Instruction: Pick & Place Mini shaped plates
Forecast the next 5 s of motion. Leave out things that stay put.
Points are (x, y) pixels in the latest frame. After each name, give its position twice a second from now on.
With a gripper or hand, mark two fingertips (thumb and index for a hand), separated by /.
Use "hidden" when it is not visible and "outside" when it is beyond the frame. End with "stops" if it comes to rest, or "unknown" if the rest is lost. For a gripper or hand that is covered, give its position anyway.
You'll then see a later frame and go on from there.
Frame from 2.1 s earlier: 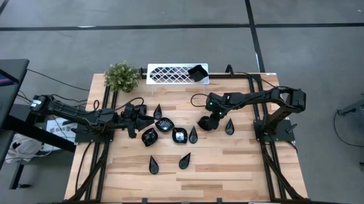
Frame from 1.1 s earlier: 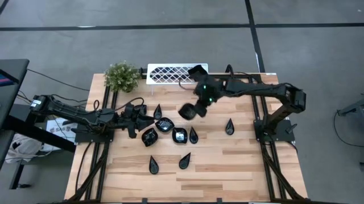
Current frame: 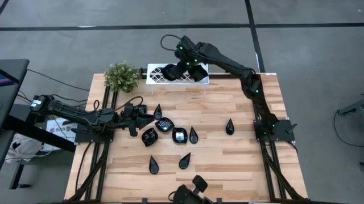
robot's left gripper: (154, 116)/(154, 119) (154, 116)/(154, 119) (155, 117)/(154, 119) (155, 117)/(154, 119) (154, 116)/(154, 119) (154, 112)/(154, 115) (153, 117)/(154, 119) (154, 122)/(154, 124) (154, 124)/(153, 127) (153, 129)/(152, 133) (152, 133)/(151, 137)
robot's right gripper: (178, 69)/(178, 69) (181, 70)/(181, 70) (181, 70)/(181, 70) (181, 61)/(182, 60) (184, 57)/(185, 55) (204, 73)/(205, 71) (201, 92)/(202, 90) (180, 105)/(181, 103) (182, 122)/(182, 120) (180, 140)/(180, 136) (178, 147)/(178, 140)

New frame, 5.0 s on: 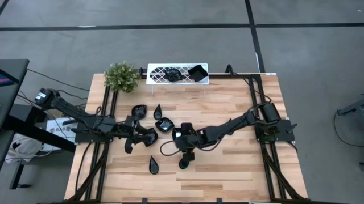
black leaf-shaped mini plate: (180, 135) (180, 135) (180, 133) (180, 133) (179, 133) (176, 134) (173, 119) (168, 80) (171, 76) (173, 73) (173, 74)
robot's left gripper: (152, 133)/(151, 137) (151, 135)/(151, 139) (151, 137)/(150, 141) (151, 137)/(150, 141) (151, 137)/(150, 141) (151, 137)/(150, 141) (151, 137)/(150, 141) (151, 132)/(151, 136) (151, 125)/(151, 128) stops
robot's right gripper: (178, 147)/(178, 140) (178, 146)/(178, 140) (182, 142)/(182, 137) (183, 141)/(183, 139) (183, 142)/(183, 142) (179, 141)/(179, 141) (177, 127)/(177, 127) (173, 89)/(173, 89) (176, 72)/(176, 72) (177, 76)/(177, 76) (176, 78)/(176, 76)

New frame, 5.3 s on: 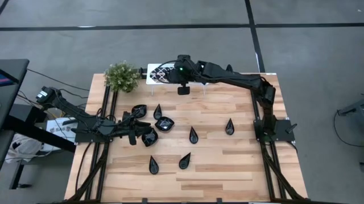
robot's left gripper: (151, 124)/(151, 127) (151, 129)/(151, 133) (147, 123)/(147, 126) (141, 126)/(141, 130) (142, 122)/(144, 126) (145, 131)/(149, 133) (143, 131)/(147, 133) (143, 131)/(147, 134) (144, 134)/(148, 137) (147, 136)/(148, 137) (148, 136)/(148, 137)
robot's right gripper: (174, 77)/(174, 75) (167, 92)/(167, 90) (176, 106)/(176, 104) (189, 104)/(190, 103) (189, 109)/(190, 107) stops

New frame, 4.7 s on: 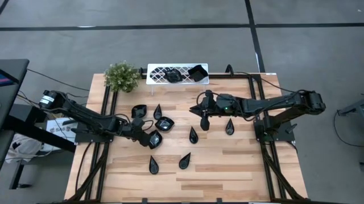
black leaf-shaped mini plate: (154, 139) (155, 135) (157, 131) (158, 128) (158, 128) (159, 127) (159, 127) (160, 127) (161, 126) (163, 124) (174, 97)
robot's left gripper: (147, 136)/(148, 136) (148, 136)/(148, 136) (150, 128)/(150, 128) (151, 125)/(151, 125) (151, 125)/(151, 125) (152, 125)/(152, 125) (152, 125)/(152, 125) (154, 124)/(154, 124) (154, 124)/(154, 124) (154, 129)/(154, 129) (156, 121)/(156, 121)
robot's right gripper: (189, 111)/(190, 109) (189, 111)/(190, 109) (189, 114)/(189, 113) (189, 116)/(190, 112) (177, 119)/(179, 113) (160, 121)/(162, 116) (161, 125)/(163, 118) (162, 123)/(164, 118) (163, 120)/(163, 120) (167, 118)/(167, 118) (175, 90)/(175, 90)

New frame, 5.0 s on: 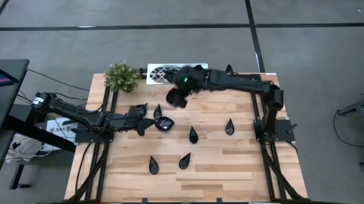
black leaf-shaped mini plate: (174, 97) (183, 75) (180, 73) (178, 74) (176, 75) (174, 76) stops
human hand: outside (206, 202)/(205, 196) (199, 196)/(193, 187) (197, 195)/(192, 185) (196, 195)/(190, 183) (195, 195)/(189, 183) (195, 198)/(190, 188) outside outside outside outside
robot's left gripper: (156, 121)/(156, 121) (155, 116)/(156, 117) (155, 113)/(155, 114) (154, 113)/(155, 113) (154, 113)/(155, 113) (154, 113)/(155, 113) (155, 113)/(155, 113) (155, 115)/(156, 116) (155, 116)/(156, 117) (155, 116)/(156, 117) (153, 120)/(153, 121)
robot's right gripper: (175, 90)/(175, 90) (178, 69)/(178, 69) (177, 69)/(177, 69) (173, 67)/(173, 67) (173, 68)/(173, 68) (173, 68)/(172, 67) (169, 64)/(169, 62) (161, 85)/(161, 84) (184, 91)/(184, 91) (201, 74)/(201, 74) (208, 100)/(208, 100)

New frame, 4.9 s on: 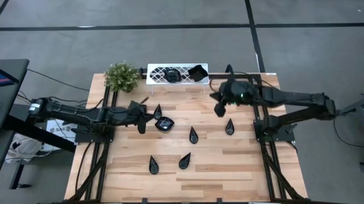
black leaf-shaped mini plate: (164, 124) (164, 124) (164, 124) (164, 124) (164, 124) (164, 124) (164, 124) (165, 125) (163, 126) (162, 127) (160, 131)
robot's left gripper: (154, 116)/(154, 117) (155, 125)/(156, 129) (162, 125)/(162, 132) (162, 126)/(162, 133) (162, 127)/(162, 133) (162, 126)/(162, 133) (161, 126)/(161, 133) (160, 127)/(161, 133) (161, 132)/(161, 133) (163, 135)/(163, 135) (157, 138)/(157, 138)
robot's right gripper: (209, 95)/(209, 95) (201, 109)/(201, 109) (193, 110)/(193, 110) (189, 111)/(189, 111) (188, 119)/(188, 119) (191, 119)/(191, 119) (192, 118)/(192, 118) (192, 118)/(192, 118) (192, 118)/(192, 118) (191, 118)/(191, 118) (184, 113)/(184, 113)

